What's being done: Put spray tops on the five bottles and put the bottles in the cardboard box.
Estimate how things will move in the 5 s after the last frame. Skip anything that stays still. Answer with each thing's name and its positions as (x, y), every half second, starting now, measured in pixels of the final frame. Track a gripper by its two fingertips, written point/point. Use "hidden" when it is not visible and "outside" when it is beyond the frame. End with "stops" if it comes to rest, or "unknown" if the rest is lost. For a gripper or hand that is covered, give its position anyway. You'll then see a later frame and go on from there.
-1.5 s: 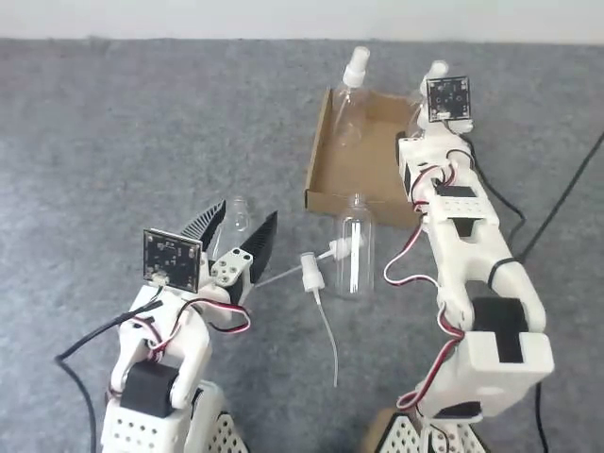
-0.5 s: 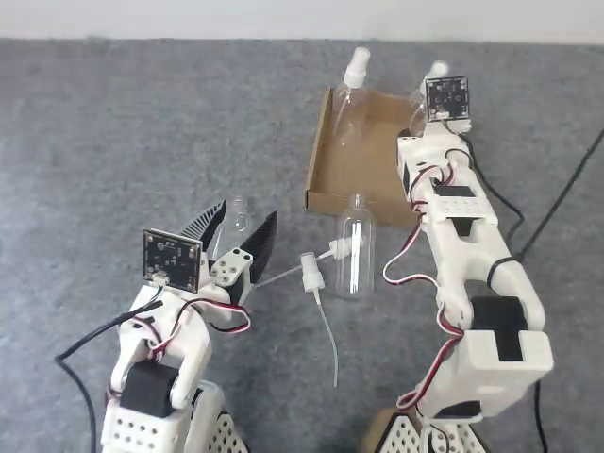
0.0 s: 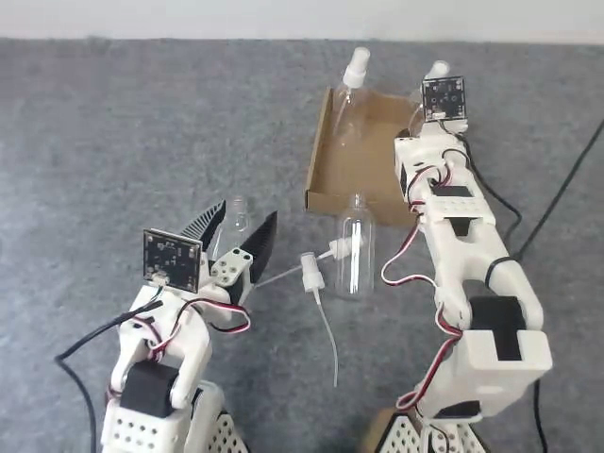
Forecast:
clear plastic bottle: (356, 249) (356, 249) (356, 249) (356, 249) (356, 249) hidden hidden hidden (343, 243) (351, 235) hidden
left gripper: (225, 200)/(277, 211) (221, 199)/(273, 210) (217, 198)/(269, 208) (217, 198)/(269, 208) (216, 198)/(268, 207) (216, 198)/(267, 207) (216, 198)/(267, 207) (216, 198)/(267, 207) (216, 198)/(267, 207) (216, 198)/(267, 207) (260, 215)/(306, 229)
right gripper: (406, 129)/(448, 129) (404, 132)/(461, 129) (403, 135)/(473, 128) (410, 100)/(492, 92) (357, 150)/(427, 134) (321, 233)/(378, 210) (329, 262)/(382, 242) (333, 263)/(377, 249) (329, 260)/(365, 249) (334, 257)/(371, 241) (448, 272)/(486, 263)

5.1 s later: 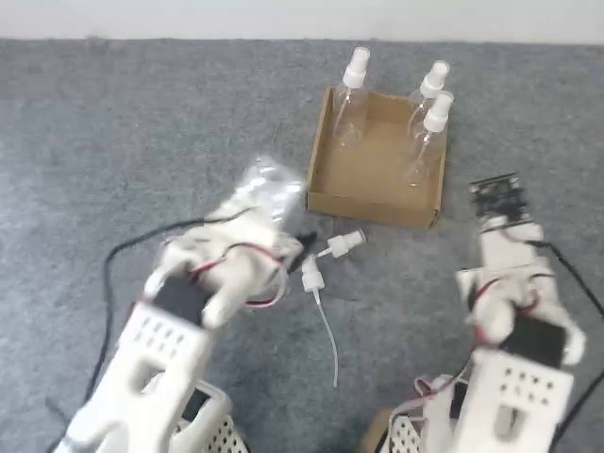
white spray top with tube: (320, 304) (320, 304) (320, 304) (320, 304) (303, 304) (264, 306) (246, 310) (248, 312) stops
left gripper: (271, 219)/(316, 234) (267, 227)/(310, 241) (264, 234)/(305, 249) (267, 246)/(306, 260) (281, 259)/(310, 271) (277, 262)/(296, 271) (261, 264)/(280, 273) (261, 267)/(280, 275) (261, 269)/(279, 278) (263, 271)/(278, 278) (265, 273)/(276, 278)
right gripper: (477, 276)/(514, 269) (493, 284)/(531, 278) (510, 293)/(547, 286) (520, 298)/(557, 292) stops

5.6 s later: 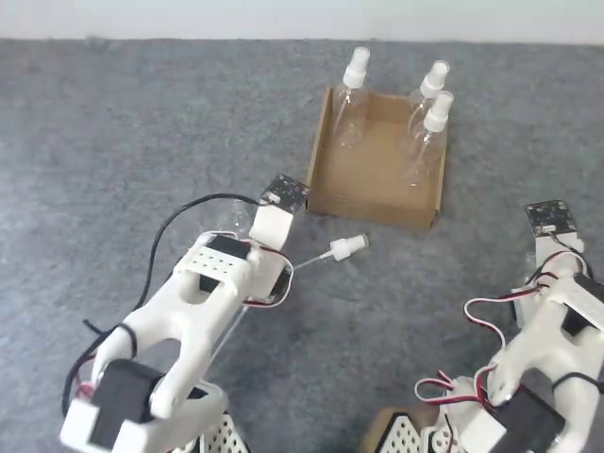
clear plastic bottle: (540, 293) hidden hidden hidden hidden hidden hidden hidden hidden (268, 249) (270, 251)
white spray top with tube: (244, 310) hidden (229, 298) (229, 300) (229, 301) (229, 301) (210, 272) (161, 200) (111, 151) (151, 136) (200, 160)
left gripper: (261, 265)/(273, 270) (239, 243)/(252, 247) (238, 247)/(251, 252) (238, 250)/(251, 255) (238, 251)/(251, 256) (238, 251)/(251, 256) (214, 227)/(231, 229) (153, 166)/(180, 162) (91, 124)/(126, 113) (112, 99)/(144, 82) (172, 123)/(200, 110)
right gripper: (521, 299)/(558, 293) (519, 303)/(557, 296) (528, 292)/(566, 285) (538, 275)/(576, 269) (535, 275)/(572, 270) (529, 280)/(566, 275) (477, 272)/(514, 263) (357, 245)/(394, 225) (268, 244)/(302, 216) (240, 256)/(271, 221) (241, 257)/(272, 223)

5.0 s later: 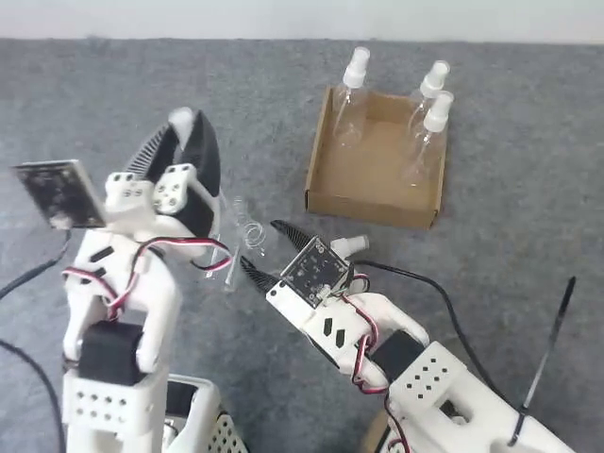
white spray top with tube: (200, 160) (223, 182) (246, 204) (254, 213) (259, 212) (262, 211) (262, 215) (262, 219) stops
left gripper: (172, 123)/(200, 110) (179, 130)/(215, 123) (187, 138)/(229, 135) (189, 154)/(221, 153) (201, 165)/(224, 166) (217, 149)/(245, 152) (227, 147)/(258, 152) (232, 161)/(264, 166) (225, 157)/(260, 162) (218, 153)/(257, 158) (211, 160)/(244, 164)

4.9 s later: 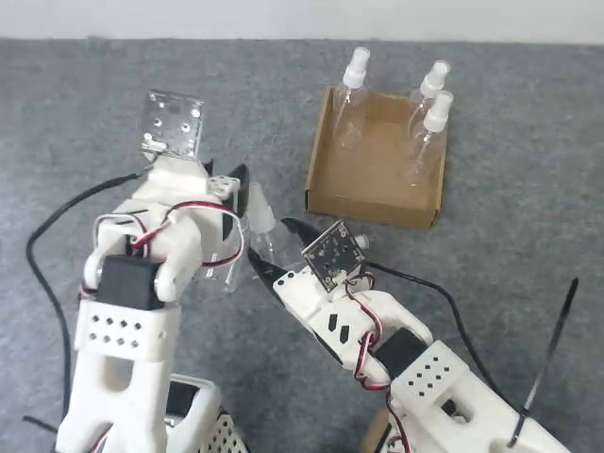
clear plastic bottle: (272, 247) (272, 247) (295, 213) (294, 163) (272, 179) (304, 175) (338, 144) (346, 147) (346, 148) stops
white spray top with tube: (263, 220) (261, 218) (285, 182) (284, 129) (260, 147) (296, 146) (337, 112) (348, 116) (348, 119) (348, 119) (354, 118)
left gripper: (212, 160)/(244, 164) (207, 159)/(240, 164) (198, 181)/(238, 185) (223, 207)/(276, 222) (240, 203)/(295, 226) (242, 201)/(298, 224) (215, 198)/(231, 203) (208, 197)/(214, 198) stops
right gripper: (248, 248)/(282, 219) (248, 247)/(282, 218) (268, 210)/(306, 185) (266, 160)/(310, 142) (245, 183)/(288, 158) (269, 169)/(317, 151) (310, 124)/(356, 115) (326, 128)/(367, 121) (328, 131)/(368, 124) stops

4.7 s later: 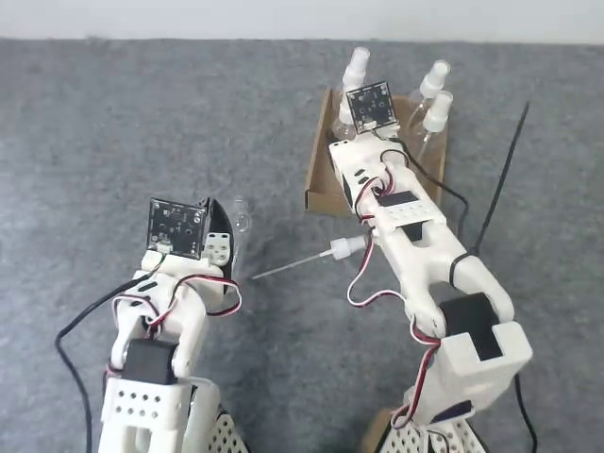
clear plastic bottle: (229, 245) (229, 245) (229, 245) (229, 245) (229, 245) (229, 245) (229, 245) (229, 245) (223, 242) (215, 237) (269, 125)
left gripper: (208, 197)/(214, 198) (208, 197)/(214, 198) (208, 197)/(214, 198) (208, 197)/(214, 198) (208, 197)/(214, 198) (199, 202)/(225, 206) (190, 206)/(237, 214) (202, 225)/(250, 236) (203, 228)/(245, 239) (200, 227)/(235, 236) (253, 151)/(287, 159)
right gripper: (328, 131)/(368, 124) (335, 128)/(375, 123) (332, 129)/(392, 120) (332, 120)/(394, 110) (339, 67)/(412, 62) (383, 160)/(450, 153) (428, 253)/(488, 243) (469, 304)/(522, 296) (477, 314)/(529, 308) stops

